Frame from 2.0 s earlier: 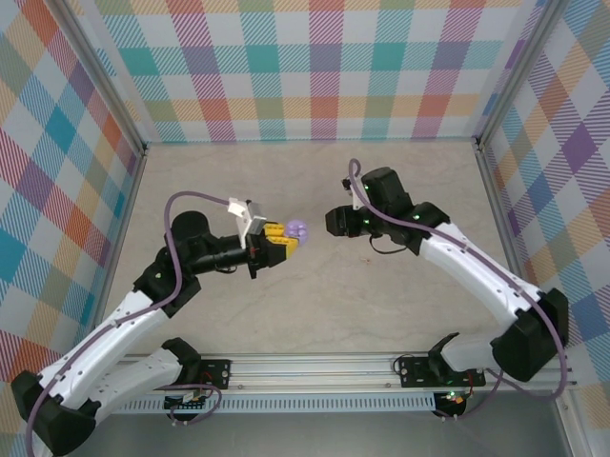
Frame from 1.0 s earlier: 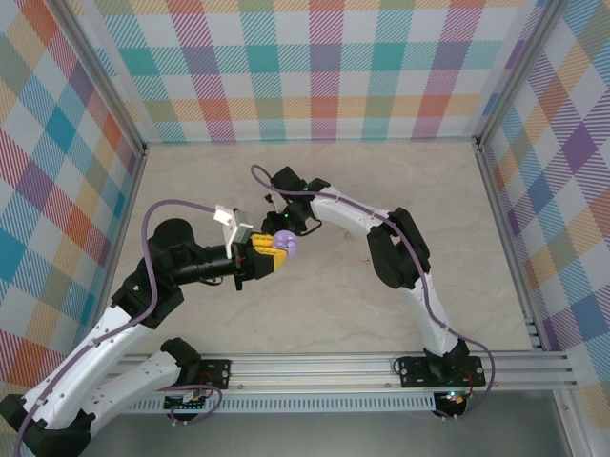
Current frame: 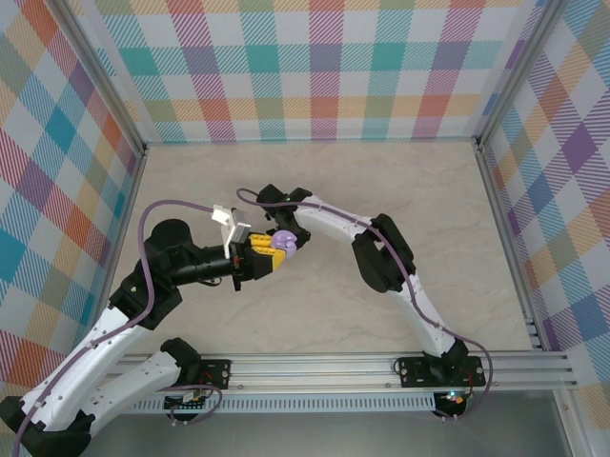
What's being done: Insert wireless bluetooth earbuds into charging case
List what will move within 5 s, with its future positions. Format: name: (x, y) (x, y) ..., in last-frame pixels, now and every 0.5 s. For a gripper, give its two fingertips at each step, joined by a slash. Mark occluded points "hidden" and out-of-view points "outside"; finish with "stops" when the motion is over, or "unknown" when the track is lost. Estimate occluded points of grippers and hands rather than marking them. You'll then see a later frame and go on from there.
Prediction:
purple charging case: (283, 245) (284, 245) (285, 245) (286, 245) (286, 245) (286, 245) (287, 245) (287, 238) (289, 238) (294, 239) (300, 237)
purple earbud: hidden hidden hidden hidden hidden hidden (321, 255) (329, 256) (339, 250) hidden hidden
robot's left gripper: (280, 245)/(282, 251) (280, 245)/(283, 251) (282, 246)/(284, 252) (283, 246)/(285, 251) (283, 246)/(285, 251) (283, 246)/(285, 252) (283, 246)/(285, 252) (283, 241)/(286, 247) (284, 238)/(289, 241) (290, 244)/(295, 247) (297, 237)/(301, 241)
robot's right gripper: (284, 248)/(291, 246) (314, 249)/(320, 247) (320, 252)/(331, 248) (324, 252)/(333, 251) (316, 251)/(326, 250) (315, 251)/(324, 249) (318, 251)/(325, 249) (321, 250)/(327, 249) (337, 243)/(342, 244) (336, 227)/(341, 229) (333, 213)/(338, 213)

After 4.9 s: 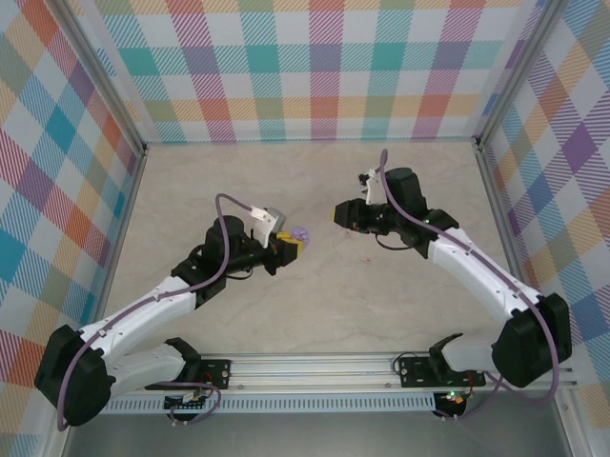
purple charging case: (299, 238) (301, 235) (304, 232) (305, 230) (306, 227) stops
robot's left gripper: (296, 239)/(300, 243) (301, 235)/(305, 240) (304, 229)/(307, 234) (304, 227)/(308, 232) (305, 226)/(309, 230) stops
robot's right gripper: (334, 214)/(338, 215) (321, 217)/(326, 217) (311, 212)/(316, 212) (307, 212)/(313, 211) stops

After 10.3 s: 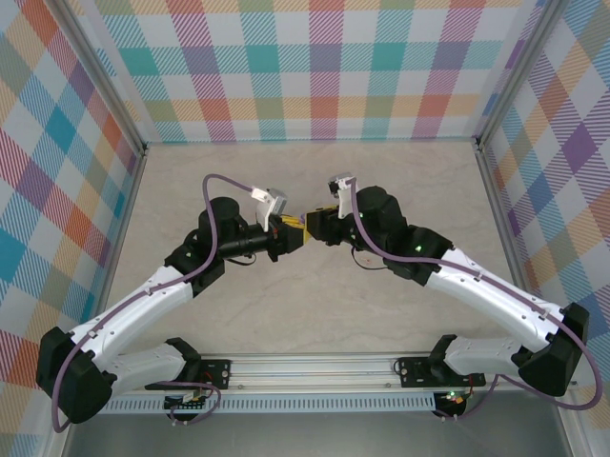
purple charging case: (306, 225) (308, 224) (309, 223) (311, 225) (313, 228) (314, 228) (315, 228) (316, 228) (318, 230) (316, 226) (313, 217)
robot's left gripper: (306, 225)/(310, 229) (305, 221)/(309, 226) (307, 224)/(309, 230) (309, 226)/(311, 231) (311, 227)/(313, 233) (312, 228)/(314, 234) (313, 228)/(315, 234) (313, 228)/(315, 234) (314, 229)/(315, 235) (316, 228)/(318, 234) (315, 215)/(319, 219)
robot's right gripper: (309, 213)/(320, 210) (321, 215)/(335, 211) (343, 217)/(351, 215) (338, 219)/(338, 219) (325, 221)/(325, 221) (321, 218)/(321, 218) (327, 215)/(328, 214) (343, 211)/(344, 211) (326, 216)/(326, 216) (329, 218)/(330, 217) (356, 213)/(363, 212)

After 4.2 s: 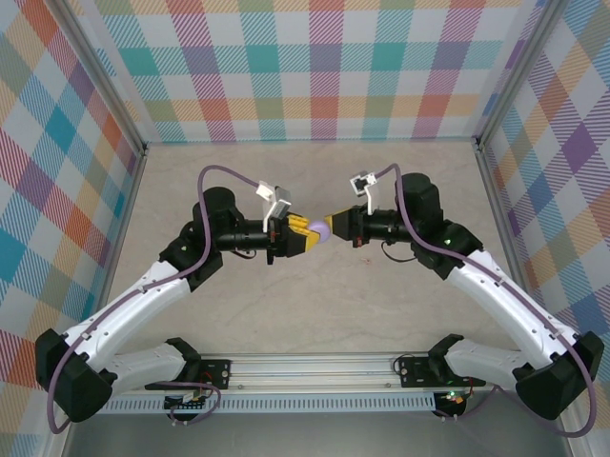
purple charging case: (318, 231) (315, 222) (312, 214) (309, 205) (307, 209) (304, 213) stops
robot's left gripper: (316, 229)/(317, 235) (315, 224)/(318, 229) (313, 215)/(317, 217) (306, 206)/(311, 206) (303, 207)/(308, 207) (298, 217)/(303, 216) (291, 217)/(305, 215) (275, 208)/(292, 208) (248, 220)/(267, 220) (238, 234)/(258, 233) (239, 235)/(258, 235)
robot's right gripper: (326, 218)/(327, 217) (338, 214)/(342, 213) (360, 213)/(368, 213) (365, 223)/(373, 222) (367, 229)/(376, 228) (367, 230)/(376, 229) (368, 231)/(378, 230) (366, 234)/(378, 233) (355, 225)/(374, 225) (340, 218)/(362, 216) (338, 216)/(360, 212)

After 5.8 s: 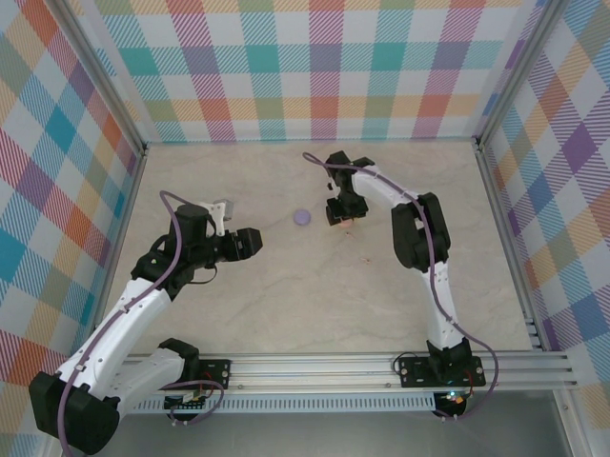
pink charging case: (346, 220) hidden hidden hidden hidden (310, 258) stops
robot's left gripper: (238, 238)/(258, 238) (235, 239)/(255, 238) (234, 243)/(255, 242) (247, 251)/(265, 249) (277, 247)/(290, 246) (290, 251)/(301, 249) (300, 254)/(309, 253) (302, 256)/(309, 255) stops
robot's right gripper: (338, 221)/(353, 217) (310, 240)/(321, 231) (307, 262)/(318, 249) (317, 243)/(332, 236) (327, 263)/(335, 264) (320, 258)/(326, 260) (317, 255)/(322, 257) stops

